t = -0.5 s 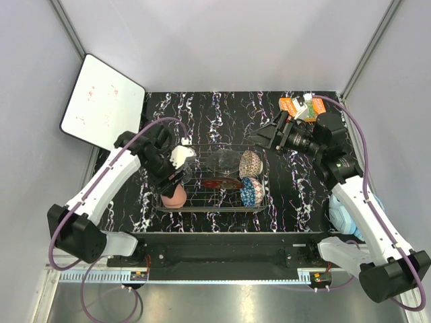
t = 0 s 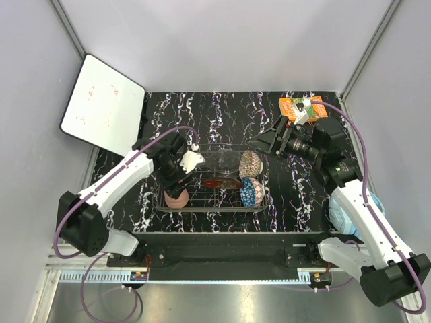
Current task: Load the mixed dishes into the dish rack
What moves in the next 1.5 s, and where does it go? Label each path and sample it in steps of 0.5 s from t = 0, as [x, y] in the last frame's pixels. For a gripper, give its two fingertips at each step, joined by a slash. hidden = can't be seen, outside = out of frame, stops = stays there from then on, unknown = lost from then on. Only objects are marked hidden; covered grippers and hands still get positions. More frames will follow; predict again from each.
left gripper: [174, 197]/[188, 182] [174, 197]/[188, 182] [172, 193]/[188, 177] [160, 176]/[175, 154]
right gripper: [247, 141]/[252, 146] [248, 141]/[253, 147] [248, 141]/[253, 147] [260, 146]/[267, 155]

